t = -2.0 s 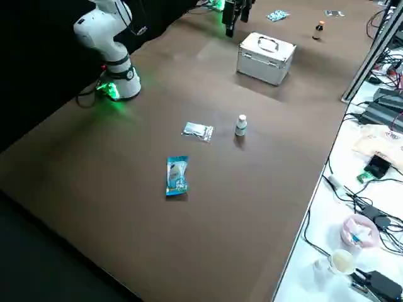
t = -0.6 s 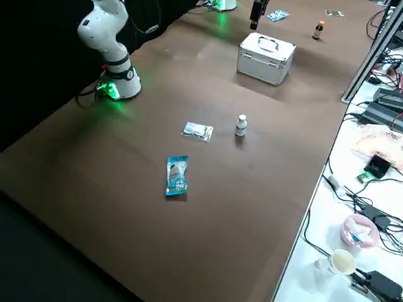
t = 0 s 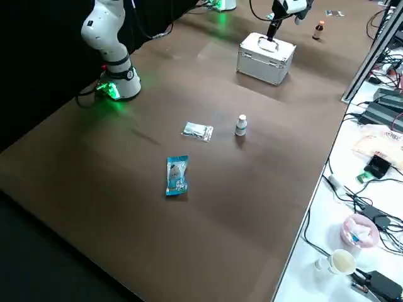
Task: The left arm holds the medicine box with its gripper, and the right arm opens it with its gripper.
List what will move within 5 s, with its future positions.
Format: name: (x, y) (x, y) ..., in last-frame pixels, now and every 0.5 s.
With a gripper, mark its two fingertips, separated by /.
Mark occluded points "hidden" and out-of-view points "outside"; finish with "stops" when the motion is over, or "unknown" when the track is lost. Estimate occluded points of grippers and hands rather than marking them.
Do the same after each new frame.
right gripper: outside outside (293, 20)/(307, 25) (285, 32)/(298, 38) (281, 39)/(293, 44) (280, 39)/(291, 44) (280, 40)/(289, 43) stops

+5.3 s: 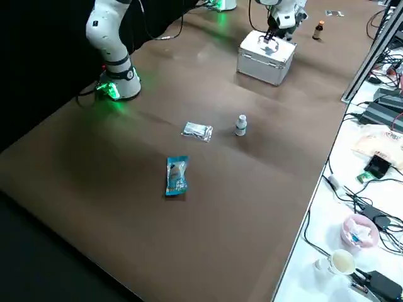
left gripper: (265, 43)/(268, 42) (264, 46)/(266, 44) (263, 49)/(265, 47) (262, 51)/(264, 50) (262, 54)/(265, 52) (262, 56)/(265, 54) (263, 59)/(266, 57) (265, 64)/(267, 62) (267, 69)/(269, 67) (258, 60)/(261, 58) (244, 49)/(252, 43)
right gripper: (281, 39)/(288, 41) (279, 36)/(287, 38) (277, 33)/(285, 35) (276, 30)/(283, 32) (275, 28)/(283, 31) (274, 26)/(282, 29) (274, 25)/(281, 27) (274, 23)/(281, 25) (273, 20)/(281, 23) (275, 17)/(285, 20) outside

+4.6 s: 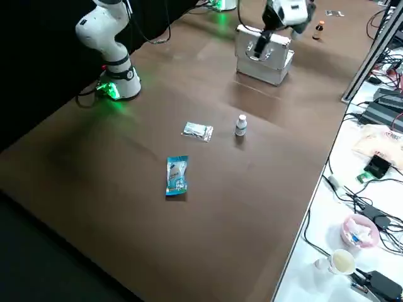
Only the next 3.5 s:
left gripper: (256, 57)/(259, 55) (241, 48)/(251, 39) (226, 38)/(242, 23) (222, 33)/(239, 19) (217, 28)/(235, 14) (214, 29)/(232, 15) (210, 31)/(229, 17) (208, 32)/(228, 18)

